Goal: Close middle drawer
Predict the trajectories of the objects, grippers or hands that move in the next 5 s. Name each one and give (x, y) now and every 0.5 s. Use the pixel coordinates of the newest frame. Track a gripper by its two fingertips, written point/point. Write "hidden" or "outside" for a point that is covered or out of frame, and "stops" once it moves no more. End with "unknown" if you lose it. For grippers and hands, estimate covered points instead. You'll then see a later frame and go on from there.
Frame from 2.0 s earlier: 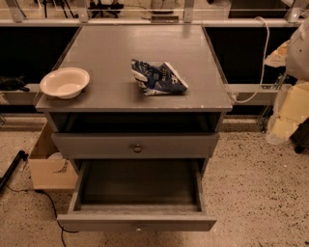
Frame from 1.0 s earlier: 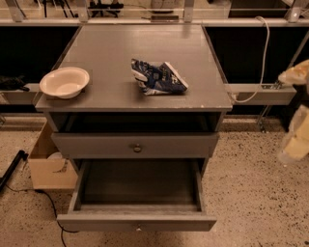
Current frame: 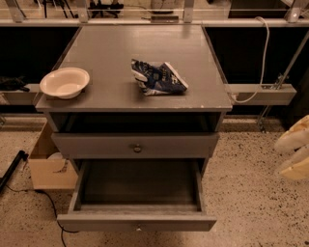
robot gripper: (277, 147)/(278, 173) (264, 171)/(265, 176) (244, 191)/(246, 197) (240, 194)/(242, 200) (222, 212)/(224, 218) (205, 226)/(206, 232) (197, 224)/(198, 229) (195, 227)/(197, 232) (192, 228)/(194, 234) stops

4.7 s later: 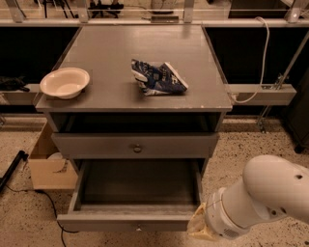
robot gripper: (188, 228)/(189, 233) (191, 229)/(193, 235) (194, 231)/(195, 236) (193, 229)/(193, 234) (191, 225)/(192, 230) (189, 222)/(189, 227) (186, 219)/(187, 223) (188, 224)/(189, 228) (183, 232)/(183, 236) (179, 237)/(180, 242) (178, 241)/(179, 244)

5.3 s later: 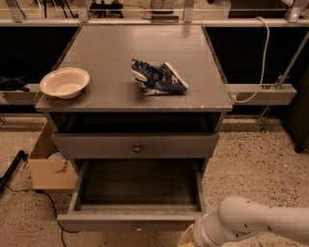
grey drawer with round knob: (138, 196) (138, 196) (138, 196) (138, 196) (138, 196) (138, 196) (138, 196) (138, 194) (139, 189) (139, 177) (139, 173)
robot gripper: (177, 245)/(178, 245) (175, 245)/(176, 245) (174, 245)/(175, 245) (170, 242)/(171, 244) (166, 233)/(167, 237) (163, 231)/(163, 234) (163, 231)/(163, 234) (165, 225)/(162, 239) (170, 214)/(163, 245) (167, 196)/(157, 237) (166, 189)/(155, 233)

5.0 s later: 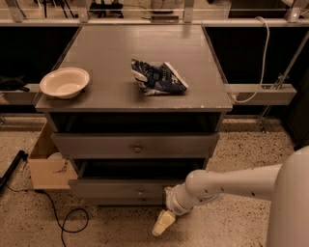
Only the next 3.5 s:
robot gripper: (166, 189)/(155, 233) (162, 198)/(156, 224) (160, 207)/(161, 210) (162, 196)/(162, 199) (166, 189)/(167, 192) (166, 189)/(167, 192) (166, 189)/(167, 192) (173, 177)/(165, 205)

